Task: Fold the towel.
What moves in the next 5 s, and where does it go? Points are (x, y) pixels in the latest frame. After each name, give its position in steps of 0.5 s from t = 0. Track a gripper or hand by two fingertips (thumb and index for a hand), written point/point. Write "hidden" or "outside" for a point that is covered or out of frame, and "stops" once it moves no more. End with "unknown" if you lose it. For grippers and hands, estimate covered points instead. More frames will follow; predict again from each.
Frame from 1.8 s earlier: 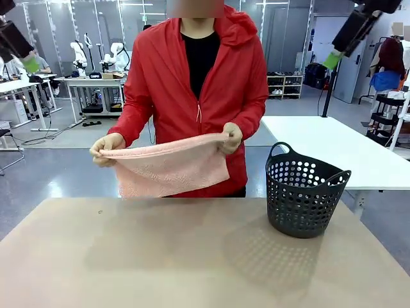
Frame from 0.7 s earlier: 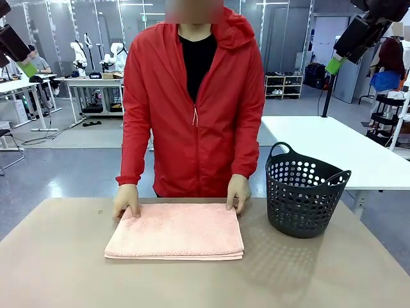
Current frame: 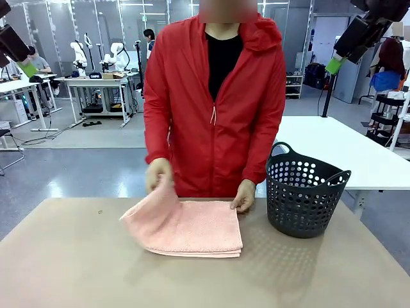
pink towel: (183, 225) (209, 226) (209, 226) (209, 227) (206, 236) (201, 252) (197, 261) stops
black perforated basket: (304, 193) (304, 193) (304, 193) (304, 193) (304, 193) (304, 193) (304, 193) (304, 193) (305, 161) (308, 129) (312, 126)
hand on the left: (170, 184)/(159, 187) (225, 199)/(222, 212) (201, 193)/(198, 204) (176, 187)/(174, 196) (157, 188)/(154, 196) (140, 194)/(135, 200) (135, 198)/(129, 203) (150, 198)/(143, 204) (194, 194)/(188, 200) (236, 189)/(230, 195) (246, 187)/(239, 193)
hand on the right: (232, 207)/(238, 210) (233, 205)/(238, 210) (228, 206)/(238, 213) (222, 207)/(237, 215) (223, 208)/(236, 218) (229, 210)/(236, 220) (248, 190)/(250, 200) (275, 154)/(281, 161) (281, 132)/(289, 138) (283, 117)/(288, 123) (282, 120)/(286, 126)
robot's left gripper: (31, 74)/(5, 64) (31, 74)/(5, 64) (31, 74)/(5, 64) (31, 74)/(5, 64) (32, 74)/(5, 64) (55, 101)/(30, 98) (79, 156)/(58, 162) (83, 171)/(65, 180) (101, 192)/(87, 204) (131, 223)/(116, 236) (155, 242)/(140, 258)

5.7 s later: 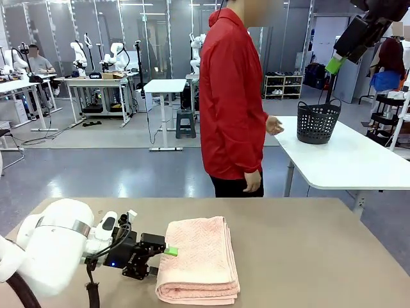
pink towel: (197, 261) (197, 261) (197, 261) (159, 263) (93, 262) (68, 260) (48, 259) stops
hand on the left: (259, 185)/(251, 192) (259, 190)/(253, 197) (259, 194)/(256, 201) (256, 178)/(249, 185) (258, 161)/(252, 166) (261, 165)/(255, 170) (264, 168)/(258, 175) (265, 172)/(258, 178) stops
robot's left gripper: (178, 255)/(164, 272) (180, 254)/(172, 265) (174, 257)/(172, 260) (138, 256)/(137, 258) (70, 253)/(68, 255) (24, 248)/(22, 250) (20, 242)/(7, 254) outside outside outside outside

